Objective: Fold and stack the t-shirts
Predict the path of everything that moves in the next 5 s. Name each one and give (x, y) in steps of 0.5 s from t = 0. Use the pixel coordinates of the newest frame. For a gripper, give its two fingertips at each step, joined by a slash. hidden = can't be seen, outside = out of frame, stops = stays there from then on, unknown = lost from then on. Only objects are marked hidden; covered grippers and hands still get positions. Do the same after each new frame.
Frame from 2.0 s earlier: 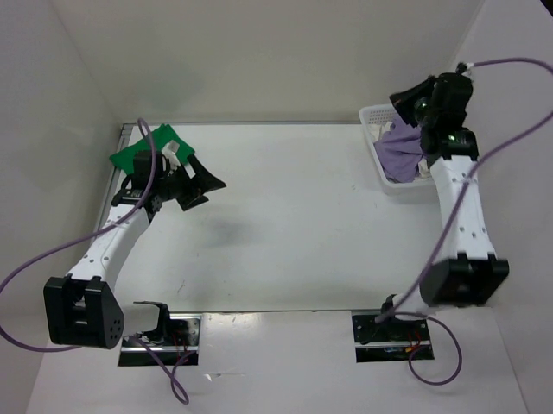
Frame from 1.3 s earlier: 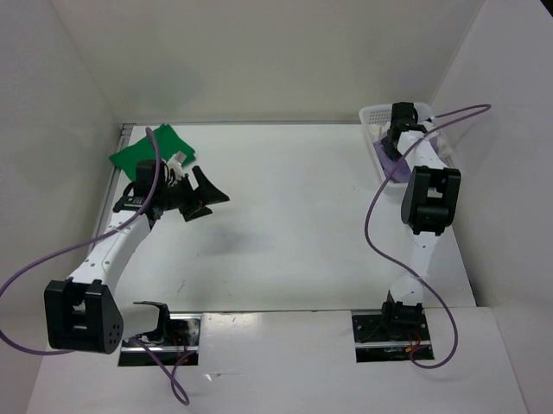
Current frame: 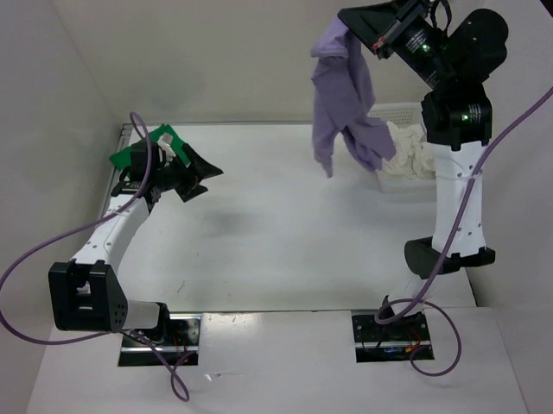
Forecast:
purple t-shirt: (347, 105) (276, 201) (276, 229) (276, 229) (276, 229) (276, 229) (256, 205) (254, 161) (283, 196) (308, 227) (306, 224)
robot's left gripper: (207, 187)/(221, 171) (183, 184)/(196, 166) (192, 225)/(208, 212) (206, 251)/(221, 237) (216, 246)/(225, 237) (219, 232)/(219, 232) (156, 149)/(156, 149) (100, 81)/(100, 81) (134, 101)/(134, 101) (198, 165)/(206, 161) (238, 229)/(261, 227)
robot's right gripper: (343, 10)/(343, 10) (311, 106)/(311, 106) (333, 174)/(335, 175) (296, 263)/(308, 266) (294, 281)/(304, 282) (299, 270)/(299, 270) (327, 118)/(327, 118) (408, 66)/(408, 66) (349, 57)/(349, 57) (333, 115)/(333, 115) (328, 106)/(344, 115)

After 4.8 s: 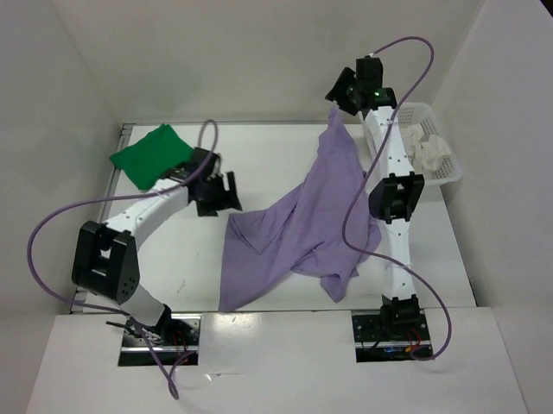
purple t-shirt: (306, 223) (307, 224) (302, 214) (281, 179) stops
robot's left gripper: (219, 214)/(241, 209) (247, 241)/(265, 241) (251, 207)/(251, 207) (195, 173)/(212, 161) (173, 215)/(181, 205) (184, 207)/(187, 195) (190, 200)/(191, 195) (186, 195)/(186, 195) (176, 187)/(176, 187) (176, 193)/(176, 193) (177, 196)/(177, 196)
robot's right gripper: (325, 98)/(338, 107) (342, 130)/(348, 134) (345, 201)/(345, 201) (333, 223)/(335, 224) (327, 237)/(329, 238) (327, 237)/(331, 240) (327, 238)/(331, 241) (315, 251)/(323, 256) (282, 259)/(290, 264) (276, 254)/(279, 258) (278, 251)/(280, 255)

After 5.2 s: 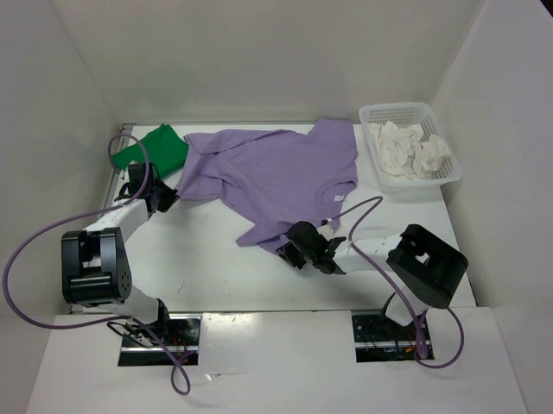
purple t-shirt: (278, 178) (277, 176) (293, 159) (276, 156) (282, 181) (269, 146) (272, 131) (270, 164) (269, 182) (269, 183) (269, 176)
robot's left gripper: (177, 196)/(177, 196) (177, 201)/(177, 201) (157, 143)/(157, 143) (118, 72)/(118, 72) (170, 117)/(170, 117) (134, 57)/(134, 57) (159, 152)/(159, 152) (165, 204)/(165, 204) (170, 221)/(170, 221) (170, 203)/(170, 203) (169, 193)/(169, 193)
robot's right gripper: (279, 250)/(281, 253) (286, 239)/(286, 239) (397, 121)/(397, 121) (477, 44)/(477, 44) (351, 52)/(351, 52) (387, 0)/(387, 0) (358, 140)/(358, 140) (352, 223)/(352, 223) (359, 242)/(359, 242) (348, 203)/(348, 203) (350, 167)/(350, 167)

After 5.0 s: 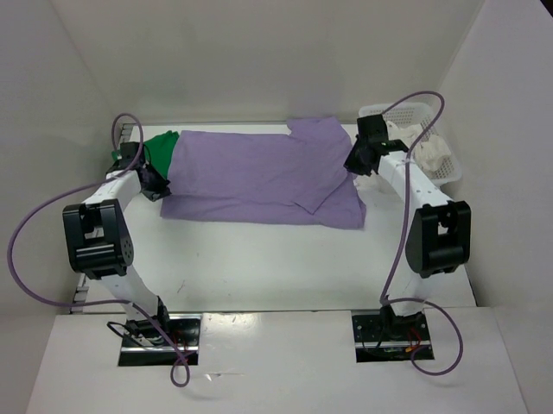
purple t-shirt: (269, 176) (268, 173) (268, 173) (268, 173) (268, 173) (268, 178) (269, 190) (271, 200) (275, 206) stops
robot's left gripper: (169, 193)/(169, 193) (170, 196)/(170, 196) (165, 194)/(170, 188) (154, 191)/(160, 184) (170, 220)/(175, 213) (175, 215)/(176, 214) (173, 224)/(173, 224) (165, 244)/(171, 235) (167, 224)/(170, 219) (227, 214)/(230, 212) (232, 226)/(236, 224)
robot's right gripper: (350, 169)/(350, 169) (342, 152)/(342, 152) (339, 145)/(341, 145) (352, 168)/(352, 168) (359, 218)/(366, 224) (359, 212)/(363, 216) (364, 221)/(364, 221) (369, 239)/(369, 239) (372, 218)/(373, 219) (315, 230)/(317, 231) (319, 234)/(323, 237)

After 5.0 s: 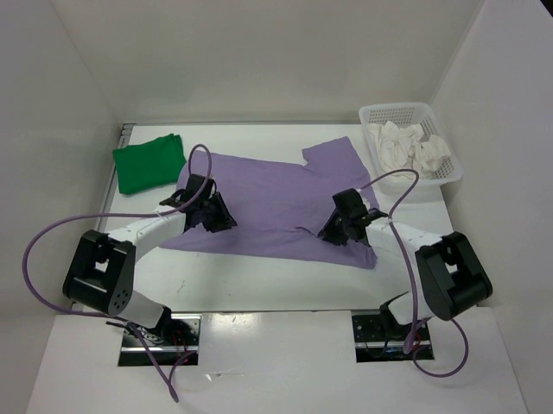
folded green t-shirt: (149, 164) (149, 164) (149, 164) (149, 164) (149, 164) (149, 164) (149, 164) (149, 164) (147, 159) (141, 155) (137, 155)
robot's left gripper: (231, 226)/(235, 224) (215, 225)/(220, 222) (212, 235)/(217, 232) (208, 235)/(213, 232) (207, 236)/(212, 233) (204, 236)/(209, 233) (201, 224)/(207, 221) (165, 189)/(170, 184) (165, 173)/(168, 167) (153, 175)/(157, 168) (182, 155)/(187, 152)
robot's right gripper: (320, 234)/(324, 237) (316, 235)/(319, 237) (314, 230)/(316, 231) (315, 228)/(319, 230) (314, 231)/(315, 231) (299, 202)/(300, 203) (290, 206)/(290, 206) (236, 236)/(236, 236) (234, 243)/(234, 243) (246, 265)/(246, 265) (258, 212)/(258, 212)

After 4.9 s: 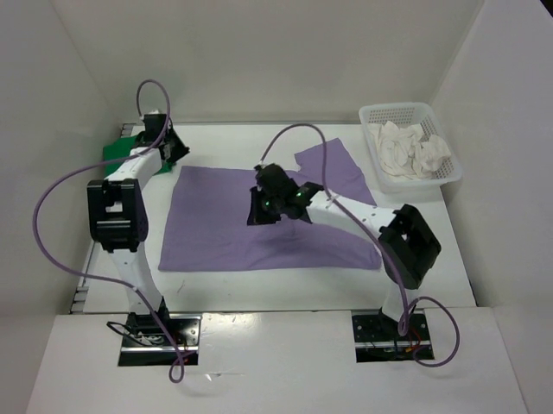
robot's left gripper: (183, 154)/(186, 152) (175, 169)/(182, 165) (181, 167)/(189, 163) (185, 166)/(185, 166) (183, 166)/(183, 166) (185, 164)/(185, 164) (186, 163)/(186, 163) (186, 164)/(186, 164) (185, 166)/(185, 166) (185, 167)/(185, 167) (179, 177)/(179, 177)
robot's right gripper: (249, 223)/(250, 223) (281, 191)/(283, 191) (279, 190)/(282, 190) (281, 175)/(286, 176) (324, 138)/(332, 142) (335, 129)/(346, 133) (336, 137)/(346, 141) (337, 138)/(337, 138) (337, 131)/(337, 131) (345, 163)/(345, 163) (357, 184)/(357, 184)

